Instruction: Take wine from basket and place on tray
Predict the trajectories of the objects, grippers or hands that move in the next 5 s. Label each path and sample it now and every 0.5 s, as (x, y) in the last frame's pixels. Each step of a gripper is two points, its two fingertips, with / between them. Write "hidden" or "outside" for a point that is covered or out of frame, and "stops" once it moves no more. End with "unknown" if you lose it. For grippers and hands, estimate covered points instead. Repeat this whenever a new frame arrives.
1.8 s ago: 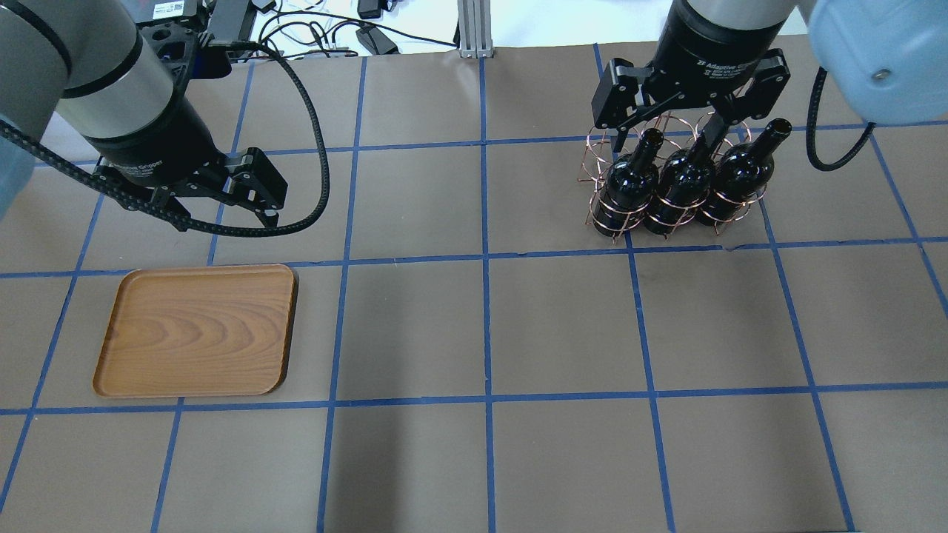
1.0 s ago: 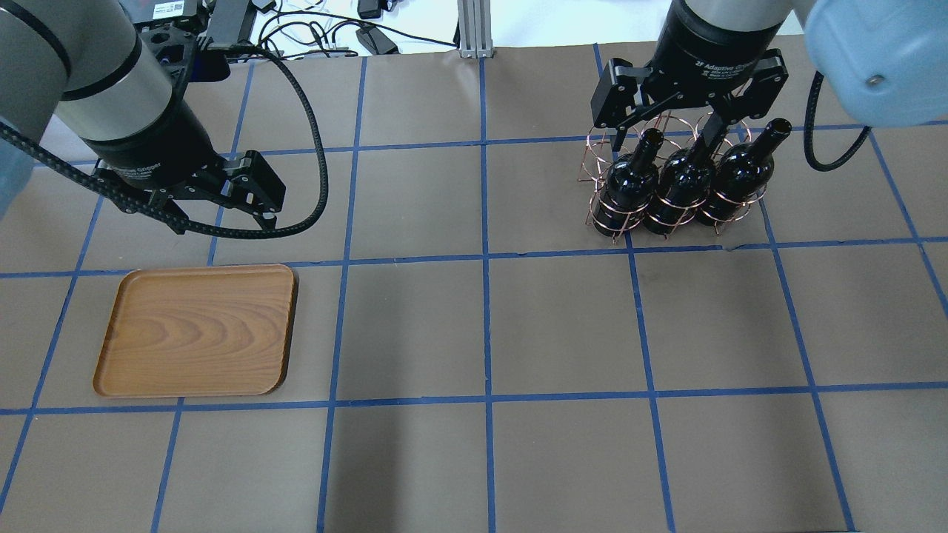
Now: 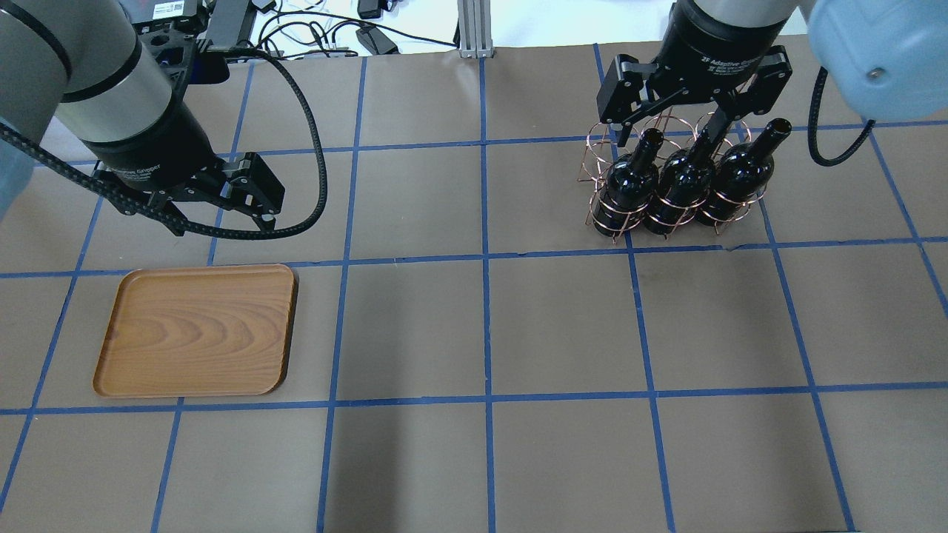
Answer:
dark wine bottle: (686, 179) (686, 179) (686, 179) (686, 179) (686, 179) (686, 179) (686, 179) (694, 161) (714, 160) (660, 199) (548, 242)
robot's left gripper: (187, 230)/(269, 230) (187, 231)/(269, 231) (187, 230)/(269, 230) (186, 226)/(268, 226) (185, 226)/(267, 226) (171, 223)/(252, 220) (149, 225)/(231, 218) (149, 223)/(230, 214) stops
robot's right gripper: (624, 138)/(710, 134) (668, 121)/(750, 114) (684, 108)/(757, 100) (678, 118)/(742, 111) (682, 128)/(734, 121) (693, 133)/(728, 129) (698, 141)/(721, 138) (710, 113)/(734, 110) (744, 90)/(774, 87) (688, 148)/(719, 147) (536, 198)/(563, 201)

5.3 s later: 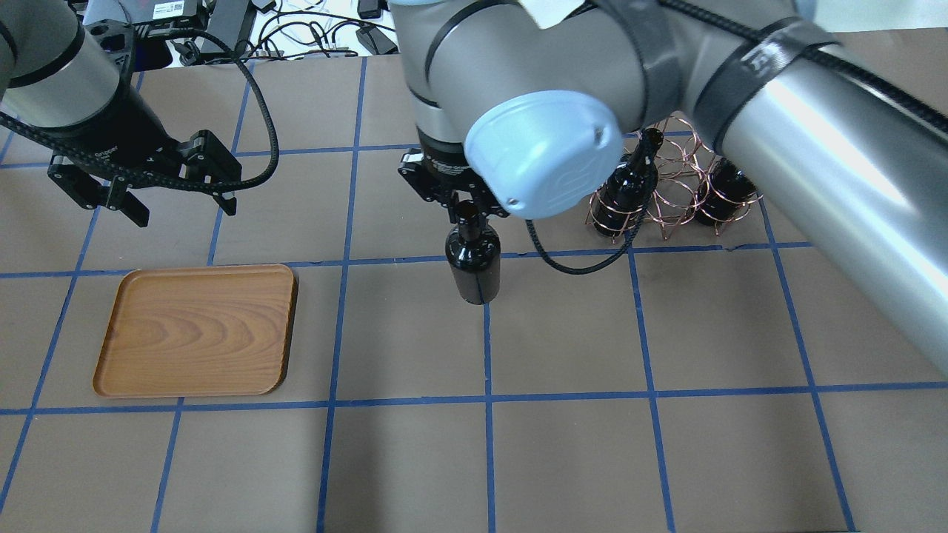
dark wine bottle: (472, 259) (417, 267) (407, 273) stops
robot's left gripper: (149, 220)/(230, 210) (147, 222)/(229, 212) (144, 224)/(226, 214) (142, 225)/(225, 215) (149, 228)/(230, 219) (188, 219)/(268, 215) (270, 224)/(347, 228) (323, 232)/(396, 239) (344, 238)/(411, 245) (356, 250)/(419, 258) (361, 255)/(418, 263)
robot's right gripper: (464, 215)/(489, 221) (399, 223)/(423, 232) (387, 234)/(413, 243) (380, 219)/(438, 237) (478, 177)/(555, 187) (606, 156)/(691, 151) (636, 150)/(723, 142) (634, 125)/(721, 117) (639, 126)/(727, 116) (645, 133)/(732, 121) (647, 135)/(734, 123)

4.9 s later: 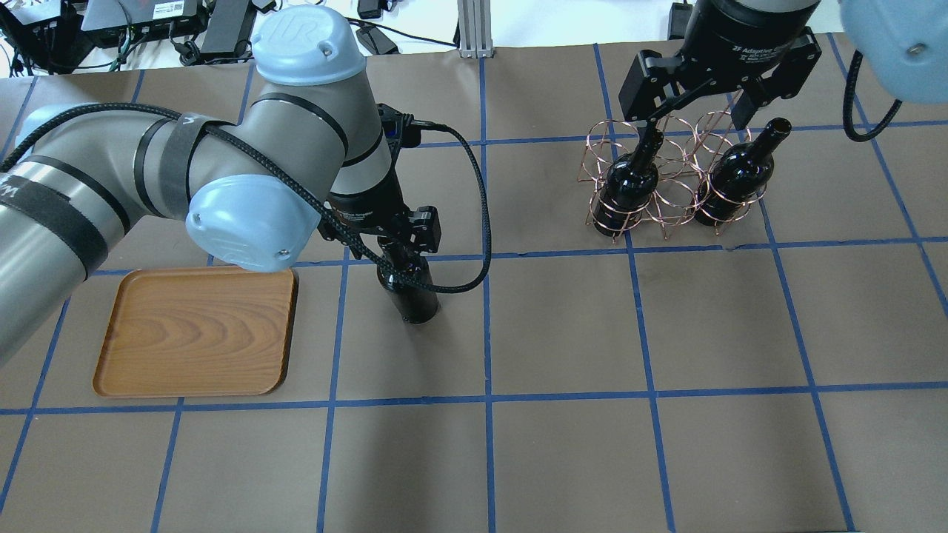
dark wine bottle: (407, 278) (407, 278) (407, 278) (407, 278) (410, 279) (412, 274) (389, 257) (324, 246) (245, 246) (191, 276) (157, 303)
robot's left gripper: (361, 255)/(418, 262) (366, 255)/(415, 261) (371, 255)/(419, 261) (379, 259)/(422, 264) (386, 262)/(415, 265) (388, 257)/(411, 260) (364, 235)/(387, 236) (289, 207)/(311, 208) (199, 212)/(220, 215) (137, 242)/(157, 246) (99, 271)/(118, 276)
robot's right gripper: (647, 135)/(734, 122) (646, 136)/(733, 124) (646, 139)/(733, 126) (645, 140)/(732, 128) (645, 146)/(732, 133) (645, 147)/(732, 135) (645, 149)/(732, 136) (644, 150)/(732, 138) stops

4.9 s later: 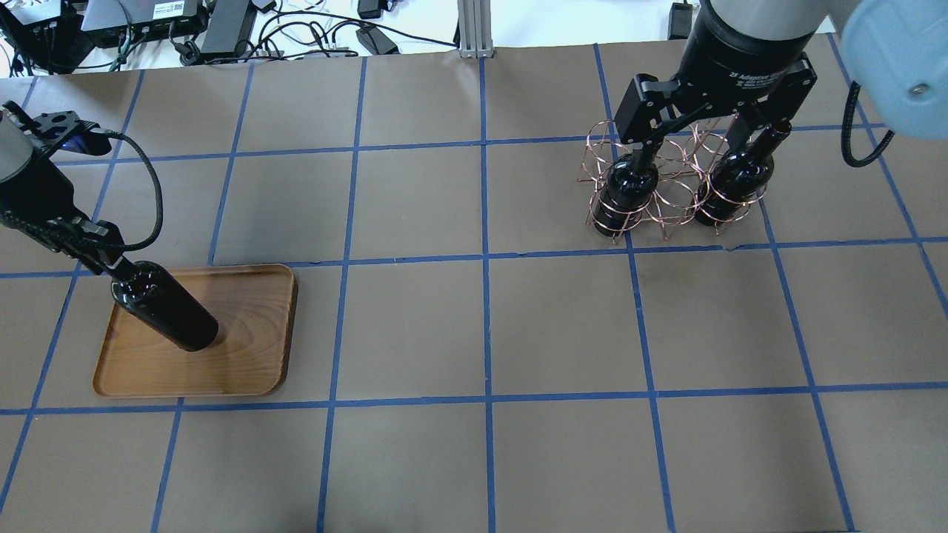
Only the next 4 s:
robot's left gripper: (103, 266)/(122, 271) (95, 275)/(114, 279) (94, 269)/(114, 274) (60, 258)/(118, 270) (41, 232)/(115, 232) (120, 184)/(197, 191) (177, 178)/(255, 185) (200, 181)/(280, 189) (209, 190)/(290, 197)

